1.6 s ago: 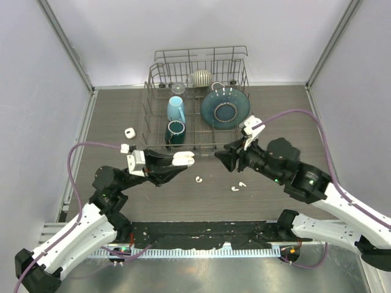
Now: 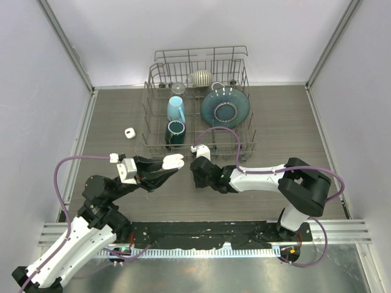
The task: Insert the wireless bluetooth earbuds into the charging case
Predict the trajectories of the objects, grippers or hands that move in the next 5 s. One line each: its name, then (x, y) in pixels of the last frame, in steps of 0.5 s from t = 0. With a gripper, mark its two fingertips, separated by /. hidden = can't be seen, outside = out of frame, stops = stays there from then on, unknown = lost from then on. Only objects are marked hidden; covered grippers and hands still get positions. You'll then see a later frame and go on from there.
white charging case: (173, 162) (174, 162) (175, 162) (169, 155) (166, 150) (164, 147) stops
white earbud: hidden hidden hidden (195, 161) (188, 157) (175, 150) (169, 148) (168, 148) (167, 148) hidden hidden
robot's left gripper: (175, 161)/(178, 168) (176, 161)/(178, 168) (176, 161)/(179, 168) (171, 154)/(175, 160) (167, 150)/(171, 155) (165, 147)/(170, 152) stops
robot's right gripper: (196, 179)/(200, 178) (197, 179)/(201, 177) (202, 176)/(202, 176) (201, 167)/(201, 167) (190, 149)/(190, 149) (173, 146)/(173, 146) (169, 148)/(169, 148) (168, 148)/(168, 148) stops

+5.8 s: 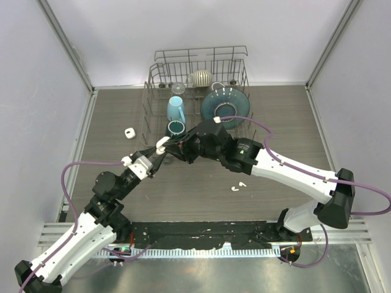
white charging case: (162, 145) (162, 145) (161, 144) (161, 144) (160, 145) (161, 146) (161, 146) (164, 148) (171, 150) (176, 152) (177, 152)
robot's left gripper: (164, 145)/(169, 150) (164, 145)/(169, 150) (163, 144)/(168, 149) (163, 144)/(168, 149) (161, 144)/(166, 149) (160, 144)/(165, 149) (160, 146)/(165, 151) (167, 148)/(172, 153) (173, 151)/(177, 157) (179, 152)/(182, 159) (180, 153)/(182, 159)
robot's right gripper: (164, 146)/(166, 149) (163, 146)/(165, 149) (160, 145)/(162, 150) (162, 147)/(165, 152) (166, 145)/(169, 149) (180, 139)/(183, 144) (194, 133)/(199, 138) (185, 143)/(191, 141) (180, 157)/(182, 154) (178, 155)/(179, 154) (176, 155)/(177, 154)

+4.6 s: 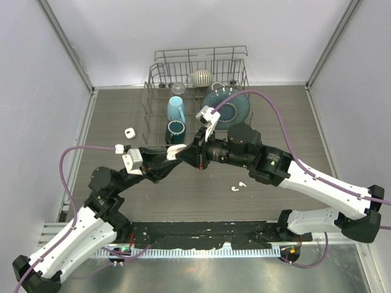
white charging case: (177, 152) (177, 152) (181, 154) (186, 161) (188, 166) (186, 164) (184, 162) (179, 157) (178, 155) (181, 156) (183, 158)
robot's left gripper: (179, 153)/(182, 159) (179, 153)/(182, 159) (182, 154)/(185, 160) (188, 160)/(190, 166) (190, 165)/(191, 172) (190, 161)/(192, 166) (186, 158)/(188, 164) (178, 151)/(181, 158) (181, 154)/(184, 160) (182, 153)/(185, 159) (185, 157)/(187, 164)
robot's right gripper: (176, 155)/(177, 155) (179, 154)/(179, 153) (195, 139)/(198, 137) (189, 140)/(193, 138) (191, 161)/(193, 159) (186, 155)/(187, 154) (180, 154)/(188, 150) (185, 169)/(195, 158) (184, 163)/(196, 154) (185, 159)/(198, 150) (188, 152)/(202, 144)

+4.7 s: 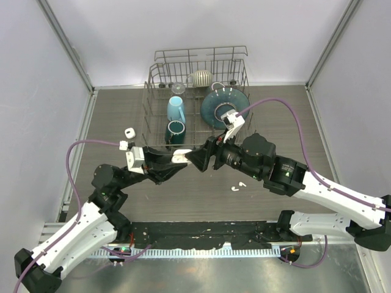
robot's right gripper: (187, 153)/(201, 146) (194, 147)/(203, 142) (192, 157)/(193, 156) (182, 163)/(185, 159) (180, 161)/(183, 157) (183, 163)/(186, 156) (185, 163)/(189, 156) (187, 157)/(187, 157) (186, 156)/(186, 155) (184, 159)/(189, 152) (198, 144)/(203, 139)

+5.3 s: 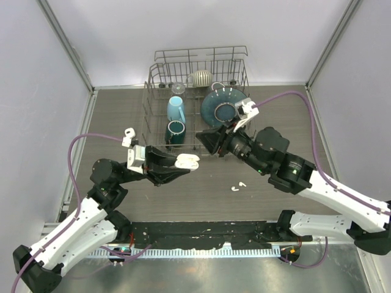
robot's right gripper: (197, 134)/(203, 131) (204, 140)/(208, 136) (192, 164)/(194, 159) (193, 168)/(195, 163) (193, 165)/(195, 161) (193, 161)/(194, 160) (191, 159)/(192, 157) (190, 160)/(195, 153) (201, 145)/(208, 138) (182, 152)/(189, 145) (175, 156)/(182, 150)

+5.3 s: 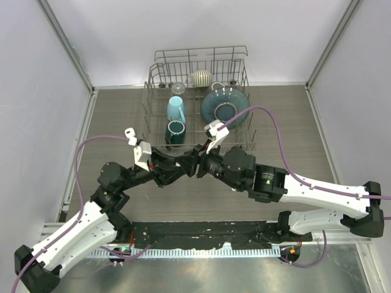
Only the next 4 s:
white charging case: (180, 163) (181, 163) (180, 166) (181, 162) (181, 158) (180, 151) (180, 145) (181, 144) (183, 143)
robot's left gripper: (187, 161)/(189, 166) (183, 161)/(185, 167) (188, 166)/(189, 172) (184, 161)/(186, 167) (184, 156)/(186, 162) (180, 148)/(183, 154) (181, 143)/(185, 148) (185, 141)/(189, 147) (185, 139)/(189, 145)
robot's right gripper: (176, 159)/(184, 154) (199, 146)/(210, 143) (177, 165)/(186, 161) (194, 150)/(210, 147) (181, 162)/(192, 163) (189, 147)/(192, 157) (186, 135)/(183, 151) (182, 133)/(179, 146) (183, 133)/(180, 142)

